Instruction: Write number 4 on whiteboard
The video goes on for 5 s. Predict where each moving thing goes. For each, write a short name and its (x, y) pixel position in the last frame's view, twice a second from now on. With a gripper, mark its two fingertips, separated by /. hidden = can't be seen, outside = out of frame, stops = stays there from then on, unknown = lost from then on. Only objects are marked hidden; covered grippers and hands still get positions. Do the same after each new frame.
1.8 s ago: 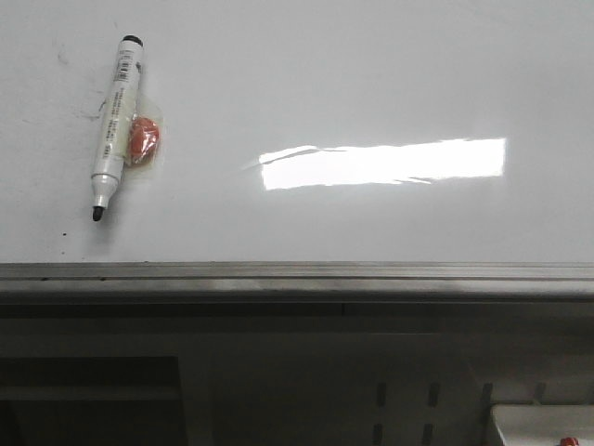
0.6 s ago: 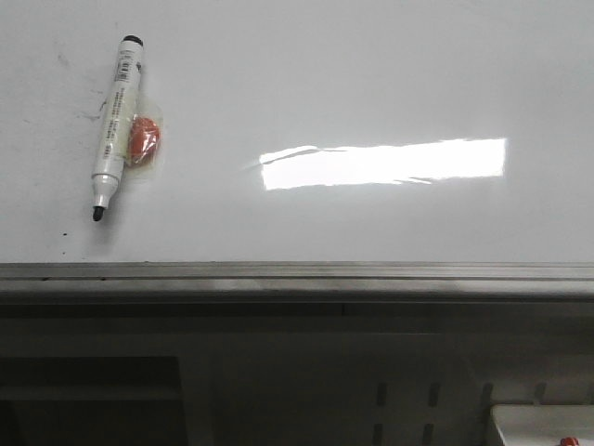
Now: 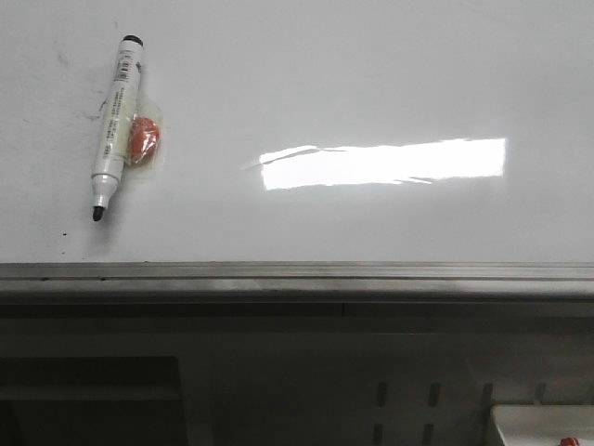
white marker with taped red magnet: (119, 126) (119, 126) (119, 126) (119, 126) (119, 126) (127, 124) (152, 100) (188, 90) (204, 96) (200, 96) (219, 56)
robot's left gripper: outside outside outside outside (58, 114)/(98, 113) (116, 151)/(155, 149) (147, 160)/(157, 161) (175, 127)/(180, 141) (187, 131)/(190, 149) (187, 132)/(191, 151) (91, 22)/(123, 67)
robot's right gripper: outside outside outside outside outside outside outside (573, 34)/(576, 39) outside (268, 9)/(287, 16) outside

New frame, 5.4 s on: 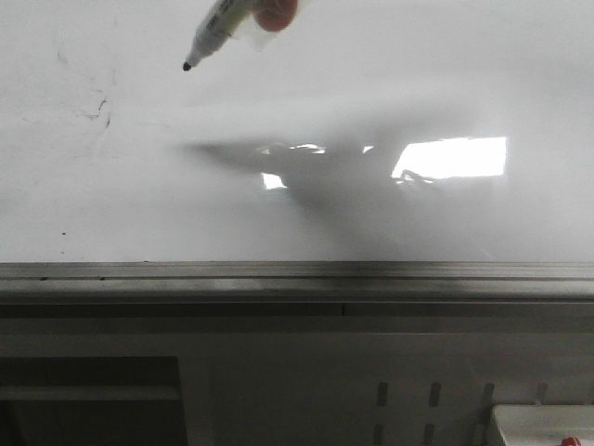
white marker with taped red magnet: (249, 2) (258, 8) (270, 66) (310, 58) (283, 26) (285, 108) (197, 100) (140, 88) (116, 95) (68, 131) (89, 152)
robot's left gripper: outside outside outside outside outside outside (116, 51)/(149, 96) (156, 127)/(165, 140) (139, 114)/(150, 116) (106, 169)/(118, 161) (121, 190)/(138, 182)
robot's right gripper: outside outside (284, 13)/(297, 14) (337, 8)/(349, 10) outside (313, 57)/(325, 58) (194, 11)/(212, 15) (169, 5)/(189, 10) outside outside outside

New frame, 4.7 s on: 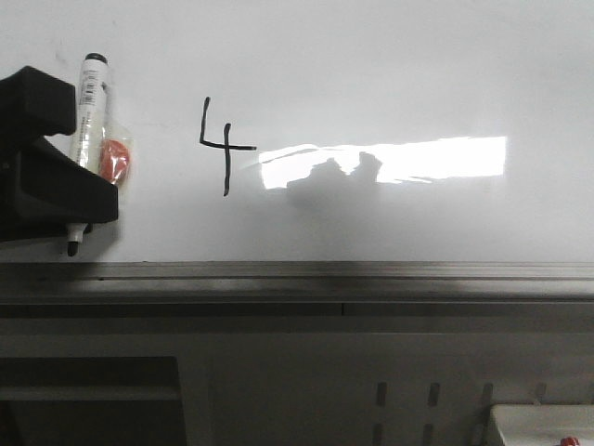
robot's left gripper: (121, 190)/(133, 183) (111, 183)/(158, 160) outside outside outside outside outside outside outside stops

